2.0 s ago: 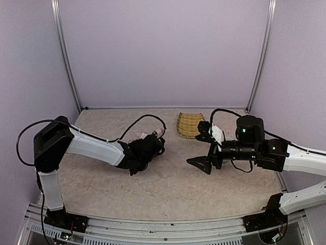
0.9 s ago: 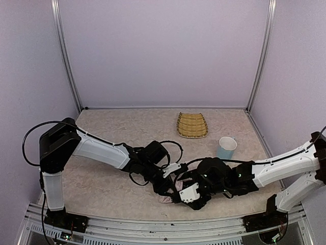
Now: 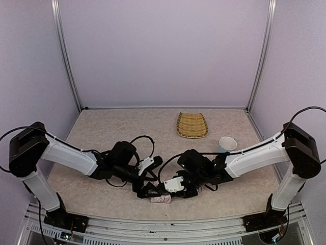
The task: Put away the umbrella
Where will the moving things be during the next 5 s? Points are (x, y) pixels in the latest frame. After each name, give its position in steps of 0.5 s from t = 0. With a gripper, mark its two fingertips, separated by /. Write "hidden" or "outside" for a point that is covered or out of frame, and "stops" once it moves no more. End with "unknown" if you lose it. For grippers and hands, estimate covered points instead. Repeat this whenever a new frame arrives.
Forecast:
pink folding umbrella: (176, 193) (179, 194) (178, 196) (178, 194) (179, 190) (179, 190) (180, 189) (180, 188) (183, 187) (184, 186) (184, 185)
robot's left gripper: (158, 180)/(161, 194) (148, 181)/(150, 197) (159, 186)/(161, 207) (164, 190)/(166, 201) (162, 188)/(164, 198) (162, 188)/(164, 197) (162, 188)/(164, 197) (162, 188)/(164, 197) (167, 187)/(169, 195) stops
robot's right gripper: (174, 194)/(172, 186) (178, 199)/(177, 193) (177, 199)/(176, 195) (176, 198)/(175, 193) (176, 188)/(179, 171) (180, 179)/(183, 175) (170, 191)/(174, 188) (170, 184)/(170, 184) (193, 176)/(193, 176) (193, 181)/(194, 181) (189, 161)/(197, 155)

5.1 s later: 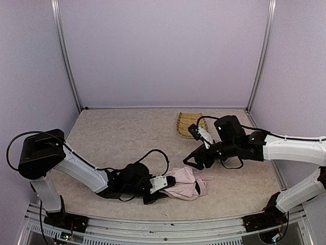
pink folding umbrella: (184, 184) (183, 185) (180, 183) (176, 181) (175, 184) (174, 193) (176, 195) (182, 186) (166, 161) (151, 126) (151, 127)
robot's left gripper: (166, 187)/(167, 195) (166, 188)/(167, 196) (169, 188)/(170, 195) (161, 185)/(163, 199) (135, 165)/(141, 181) (151, 183)/(155, 204) (165, 185)/(166, 206) (171, 188)/(171, 199) (151, 166)/(155, 177) (135, 124)/(144, 137) (138, 129)/(147, 143)
robot's right gripper: (185, 161)/(192, 155) (180, 184)/(186, 168) (185, 198)/(185, 177) (177, 192)/(177, 184) (176, 196)/(176, 189) (172, 204)/(172, 199) (172, 201)/(172, 198) (176, 195)/(178, 187) (188, 160)/(196, 146) (192, 144)/(198, 125) (171, 156)/(174, 139)

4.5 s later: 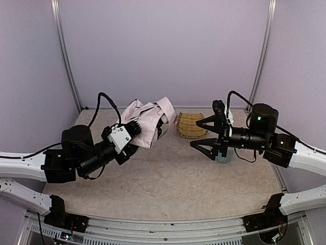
pink folding umbrella: (149, 122) (151, 128) (149, 130) (155, 149) (164, 170) (153, 156) (150, 151) (153, 157) (152, 146) (154, 148) (153, 145)
robot's left gripper: (136, 125)/(144, 138) (139, 129)/(147, 143) (139, 129)/(147, 142) (152, 159)/(155, 173) (157, 178)/(156, 194) (146, 148)/(148, 165) (148, 158)/(146, 176) (151, 165)/(145, 185) (150, 154)/(146, 172) (152, 156)/(147, 175) (156, 185)/(155, 197)
robot's right gripper: (191, 144)/(196, 124) (170, 155)/(172, 140) (167, 155)/(167, 154) (181, 86)/(181, 85) (179, 102)/(179, 102) (183, 149)/(187, 141) (179, 168)/(178, 151) (167, 174)/(162, 153) (168, 177)/(167, 157) (162, 161)/(162, 160) (175, 95)/(175, 95)

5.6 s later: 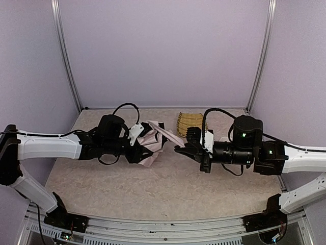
pink folding umbrella: (152, 140) (152, 139) (152, 138) (152, 137) (155, 121) (156, 109) (157, 103) (157, 97) (156, 93) (170, 140) (179, 175)
robot's left gripper: (146, 146)/(152, 153) (144, 140)/(149, 147) (149, 151)/(152, 160) (147, 141)/(151, 148) (148, 126)/(154, 129) (153, 113)/(160, 123) (145, 104)/(153, 115) (148, 97)/(156, 109) (148, 92)/(155, 105) (163, 146)/(162, 163) (173, 178)/(171, 191)
robot's right gripper: (175, 150)/(175, 150) (181, 151)/(181, 151) (207, 119)/(207, 119) (206, 132)/(206, 132) (174, 170)/(174, 170) (173, 181)/(176, 169) (179, 185)/(190, 159) (169, 174)/(172, 151) (160, 169)/(160, 169) (174, 133)/(174, 133) (176, 132)/(176, 132)

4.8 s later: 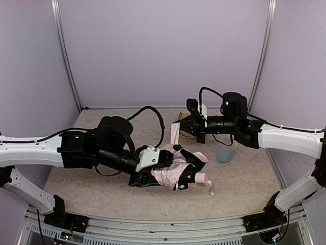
pink folding umbrella: (179, 169) (179, 183) (170, 190) (166, 193) (167, 191) (169, 183) (167, 178) (168, 177) (171, 176) (167, 170) (163, 160)
robot's left gripper: (170, 172)/(168, 187) (171, 183)/(170, 194) (164, 196)/(162, 204) (162, 196)/(162, 202) (164, 195)/(164, 200) (163, 184)/(162, 194) (157, 168)/(159, 186) (157, 164)/(162, 184) (160, 177)/(161, 181) (155, 174)/(156, 177) (150, 163)/(151, 166)
robot's right gripper: (176, 124)/(176, 123) (175, 156)/(175, 156) (174, 178)/(174, 178) (162, 193)/(162, 193) (164, 194)/(164, 194) (167, 183)/(167, 183) (168, 187)/(168, 187) (167, 188)/(167, 188) (168, 192)/(169, 186) (176, 203)/(178, 192) (185, 174)/(193, 161)

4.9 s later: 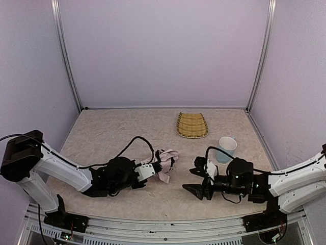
pink folding umbrella: (162, 163) (166, 145) (167, 140) (167, 140) (166, 139) (165, 135) (164, 132) (163, 129) (164, 128) stops
robot's left gripper: (149, 166)/(151, 169) (152, 148)/(154, 152) (154, 146)/(156, 150) (151, 144)/(153, 147) (155, 150)/(157, 153) (154, 148)/(156, 150) (155, 140)/(157, 143) (151, 136)/(153, 139) (151, 135)/(153, 138) (152, 136)/(154, 139) (152, 133)/(155, 137)
robot's right gripper: (183, 185)/(190, 171) (171, 162)/(177, 151) (165, 167)/(166, 163) (167, 159)/(167, 158) (173, 147)/(173, 146) (165, 172)/(165, 172) (160, 174)/(160, 168) (167, 187)/(174, 167) (167, 165)/(173, 147) (156, 162)/(158, 157) (158, 157)/(159, 154)

